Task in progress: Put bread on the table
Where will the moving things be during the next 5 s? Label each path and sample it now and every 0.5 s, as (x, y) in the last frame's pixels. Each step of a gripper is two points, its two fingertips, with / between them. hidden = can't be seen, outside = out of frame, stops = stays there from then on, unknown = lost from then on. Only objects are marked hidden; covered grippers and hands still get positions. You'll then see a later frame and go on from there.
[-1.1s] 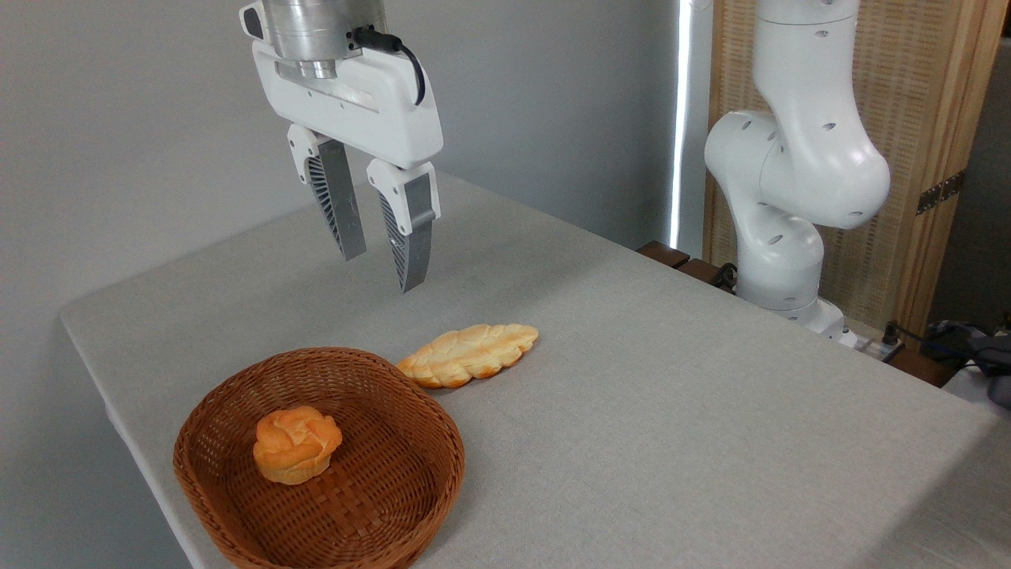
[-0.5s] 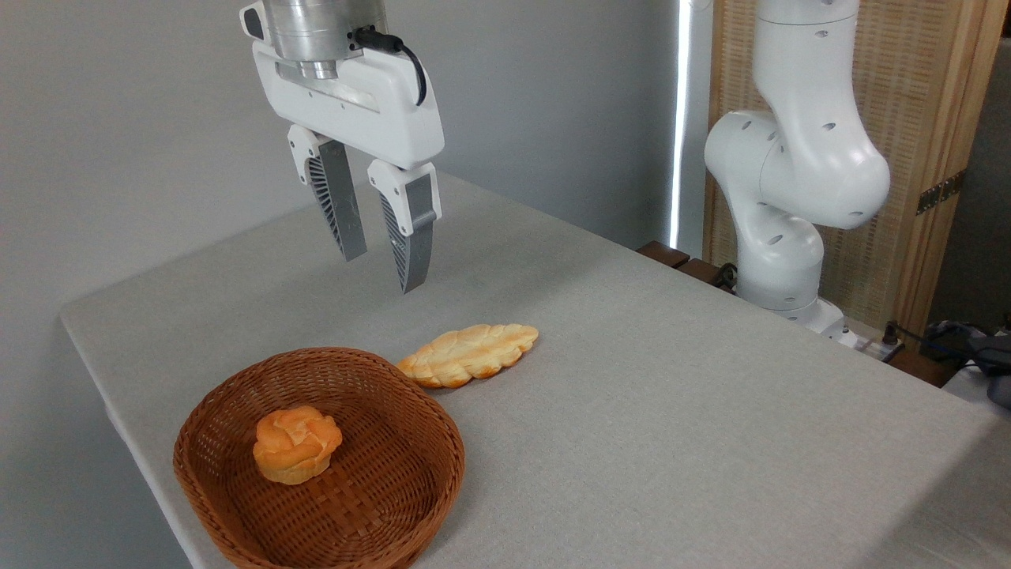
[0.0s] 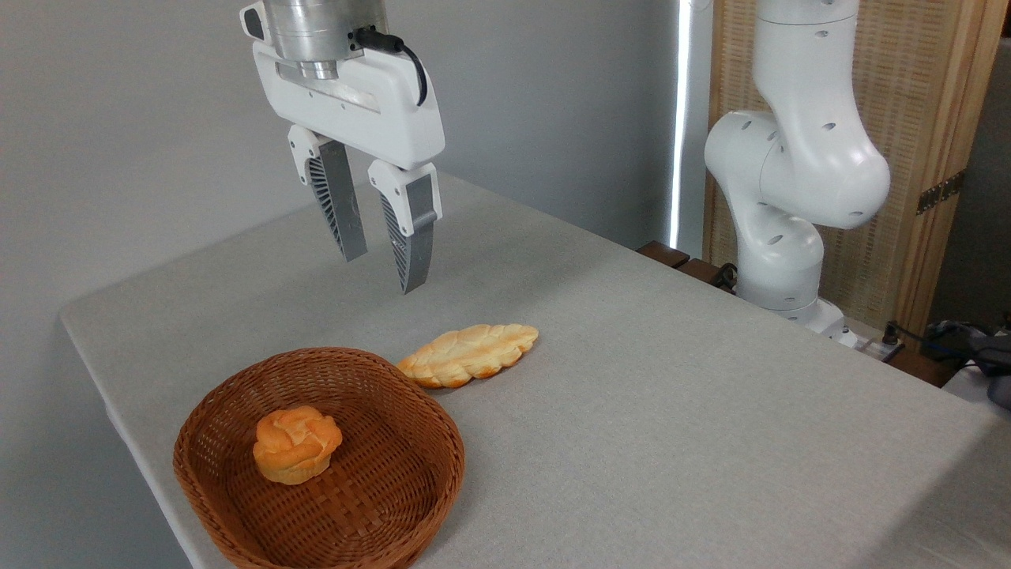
round orange bread bun: (297, 444) (297, 444) (297, 444) (297, 444) (297, 444) (297, 444) (297, 446) (296, 447) (296, 448) (294, 448) (308, 424)
white robot gripper with grey fingers: (357, 256)/(414, 289) (359, 261)/(419, 292) (351, 259)/(409, 292) (273, 291)/(327, 332) (280, 345)/(311, 394) (289, 397)/(308, 446) (295, 416)/(305, 460) (293, 423)/(299, 466) (293, 430)/(295, 466) (291, 431)/(292, 457) (303, 405)/(307, 429)

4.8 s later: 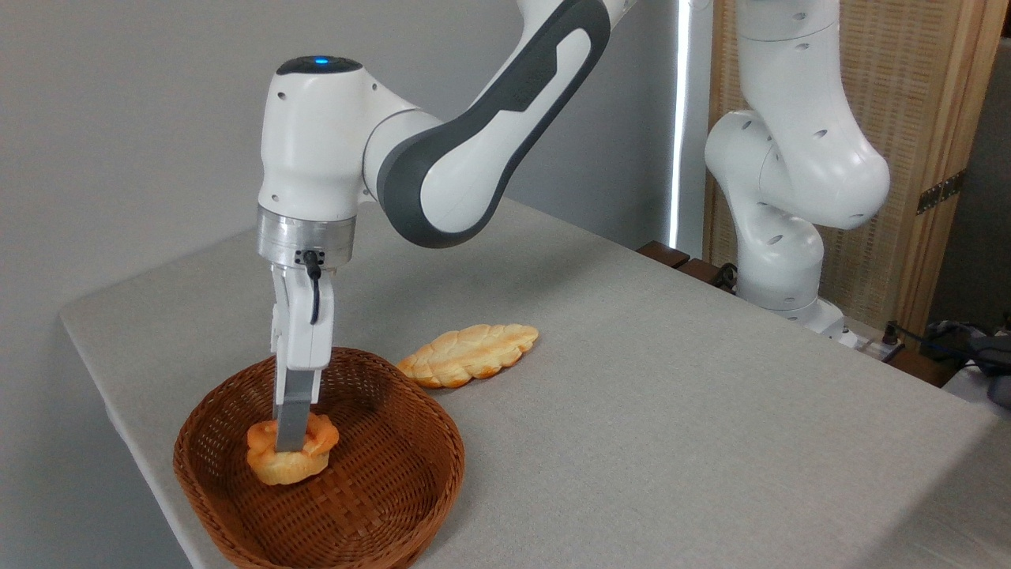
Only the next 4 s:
round orange bread bun: (291, 446) (333, 392) (421, 371) (509, 351) (513, 359) (515, 405) stops
white robot gripper with grey fingers: (288, 427)/(289, 452) (325, 371)/(333, 395) (412, 355)/(420, 378) (499, 338)/(507, 360) (504, 346)/(512, 368) (488, 324)/(502, 365) (389, 267)/(431, 305) (357, 262)/(412, 294) (355, 248)/(411, 278)

